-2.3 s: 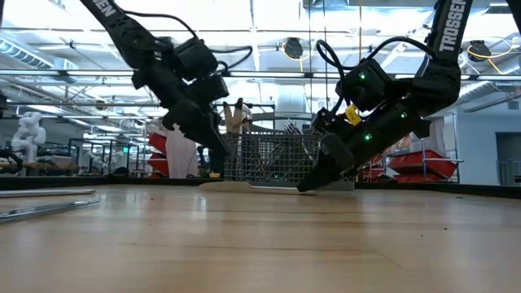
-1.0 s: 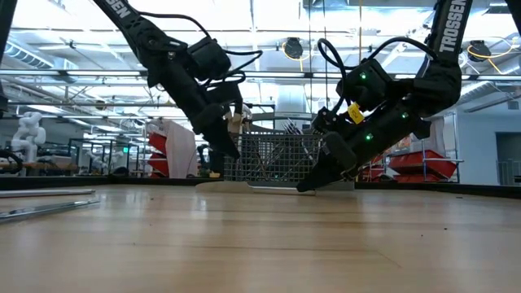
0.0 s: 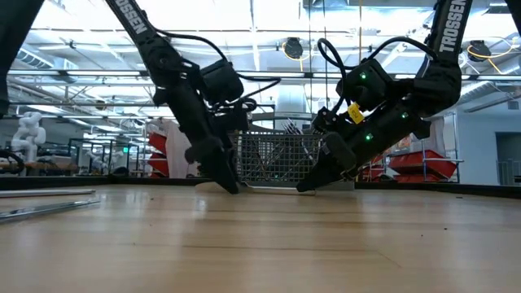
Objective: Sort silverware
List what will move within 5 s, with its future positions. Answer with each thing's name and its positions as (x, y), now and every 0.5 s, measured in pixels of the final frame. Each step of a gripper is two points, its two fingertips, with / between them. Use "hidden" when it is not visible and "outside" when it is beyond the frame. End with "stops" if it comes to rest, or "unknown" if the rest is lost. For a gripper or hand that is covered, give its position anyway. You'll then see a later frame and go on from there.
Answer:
silver table knife: (256, 189) (258, 145) (261, 102) (264, 59) (272, 39) (278, 29) (280, 23) (280, 20) (278, 20) (278, 20) (287, 32)
robot's left gripper: (238, 187)/(236, 192) (236, 193)/(236, 193) (232, 160)/(232, 160) (260, 63)/(260, 63) (272, 43)/(272, 43) (278, 29)/(279, 29) (280, 26)/(280, 25) (282, 21)/(282, 20) (282, 17)/(283, 17) (281, 18)/(281, 18) (268, 47)/(274, 38)
robot's right gripper: (302, 192)/(302, 192) (298, 186)/(298, 186) (295, 126)/(296, 128) (317, 59)/(323, 66) (313, 13)/(315, 25) (295, 1)/(295, 14) outside/(294, 3) outside/(294, 3) outside outside (285, 9)/(285, 9)

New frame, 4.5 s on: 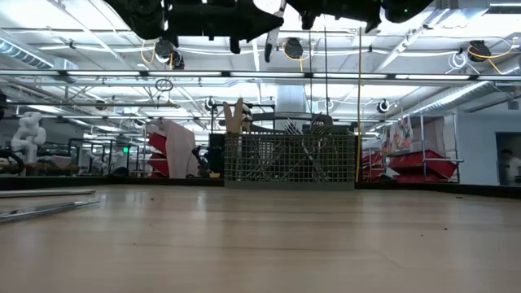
silver table knife: (278, 20) (287, 32) (292, 48) (252, 68) (245, 104) (239, 130) (236, 141) stops
silver table knife: (39, 194) (39, 194) (39, 194) (39, 194) (39, 194) (39, 194) (39, 194) (39, 194) (39, 194) (39, 194) (97, 196)
robot's left gripper: (281, 18)/(281, 18) (268, 47)/(274, 38) (222, 10)/outside outside outside outside (193, 28)/(196, 17) (132, 111)/(142, 102) (65, 159)/(83, 156) (9, 198)/(28, 201) (68, 189)/(71, 188)
robot's right gripper: outside (285, 9)/(285, 9) (287, 33)/(287, 33) (252, 46)/(253, 47) (238, 85)/(238, 85) (235, 100)/(236, 102) (256, 44)/(259, 48) (295, 4)/(297, 8) (299, 7)/(301, 11) (299, 6)/(301, 11) outside/(304, 4)

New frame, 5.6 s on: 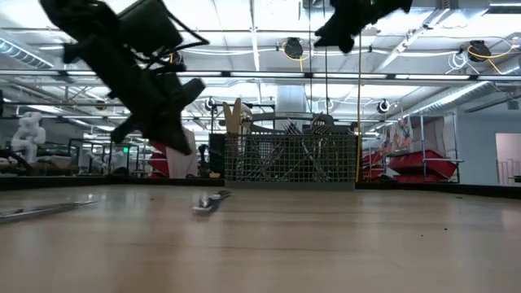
silver table knife: (212, 202) (215, 202) (215, 202) (218, 203) (271, 197) (282, 195) stops
robot's left gripper: (190, 152)/(190, 152) (227, 124)/(227, 123) (213, 144)/(213, 144) (205, 191)/(204, 191) (273, 192)/(273, 192) (269, 150)/(269, 150) (240, 168)/(240, 168) (233, 176)/(233, 176) (236, 183)/(236, 183) (231, 206)/(231, 206) (231, 210)/(231, 210)
robot's right gripper: (313, 34)/(313, 43) (293, 90)/(294, 105) (276, 88)/(283, 104) (276, 86)/(283, 102) (278, 84)/(283, 102) (316, 107)/(324, 116) (325, 118)/(332, 123) (325, 120)/(332, 125) (325, 121)/(332, 125) (336, 135)/(345, 138) (325, 144)/(339, 153)

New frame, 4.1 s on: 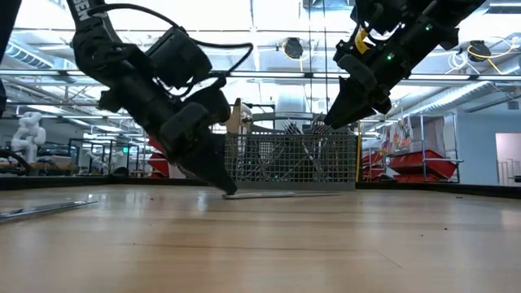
silver table knife: (282, 195) (282, 195) (282, 195) (282, 195) (282, 196) (281, 196) (281, 195) (280, 194) (278, 194) (275, 194) (269, 194)
robot's left gripper: (235, 189)/(235, 189) (230, 210)/(230, 210) (230, 211)/(230, 211) (220, 218)/(220, 218) (219, 218)/(219, 218) (218, 219)/(218, 219) (218, 219)/(218, 219) (234, 192)/(234, 192) (251, 118)/(252, 117) (222, 165)/(223, 162) (223, 189)/(238, 172)
robot's right gripper: (325, 121)/(332, 126) (343, 143)/(355, 147) (319, 149)/(330, 157) (326, 157)/(317, 157) (332, 197)/(318, 194) (323, 200)/(309, 196) (333, 216)/(325, 215) (332, 211)/(330, 210) (326, 208)/(325, 208) (316, 204)/(316, 204) (300, 196)/(300, 196)

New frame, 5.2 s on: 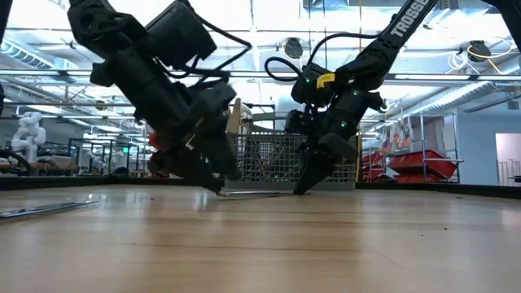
silver table knife: (266, 194) (263, 194) (260, 194) (258, 193) (256, 193) (252, 194) stops
robot's left gripper: (220, 190)/(238, 176) (221, 189)/(241, 178) (225, 214)/(245, 212) (206, 173)/(224, 173) (221, 192)/(240, 191) (224, 219)/(226, 220) (222, 193)/(222, 193) (230, 175)/(230, 175) (202, 186)/(206, 186) (205, 175)/(216, 178) (207, 208)/(219, 213)
robot's right gripper: (300, 197)/(300, 197) (297, 196)/(297, 196) (295, 194)/(295, 194) (294, 193)/(294, 193) (294, 193)/(294, 193) (293, 192)/(293, 192) (282, 141)/(282, 141) (294, 116)/(293, 117) (298, 119)/(294, 120) (297, 117)/(294, 120) (294, 114)/(293, 118)

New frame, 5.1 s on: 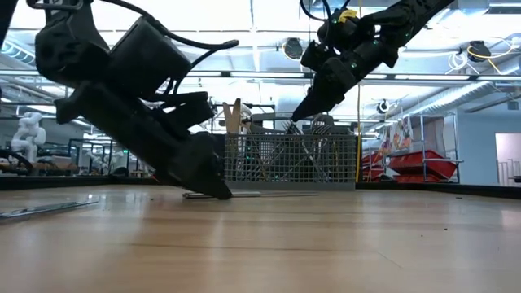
robot's left gripper: (204, 218)/(214, 224) (222, 228)/(225, 228) (211, 213)/(211, 213) (210, 214)/(210, 214) (209, 216)/(209, 216) (212, 219)/(212, 219) (219, 217)/(219, 217) (219, 219)/(219, 219) (228, 229)/(228, 229) (232, 225)/(232, 225) (236, 221)/(236, 221)
robot's right gripper: (294, 113)/(292, 118) (291, 110)/(290, 114) (294, 112)/(290, 115) (294, 164)/(292, 164) (304, 201)/(288, 190) (295, 212)/(287, 204) (289, 201)/(289, 201) (273, 131)/(273, 131) (289, 172)/(284, 166) (276, 164)/(288, 173) (279, 180)/(295, 190)

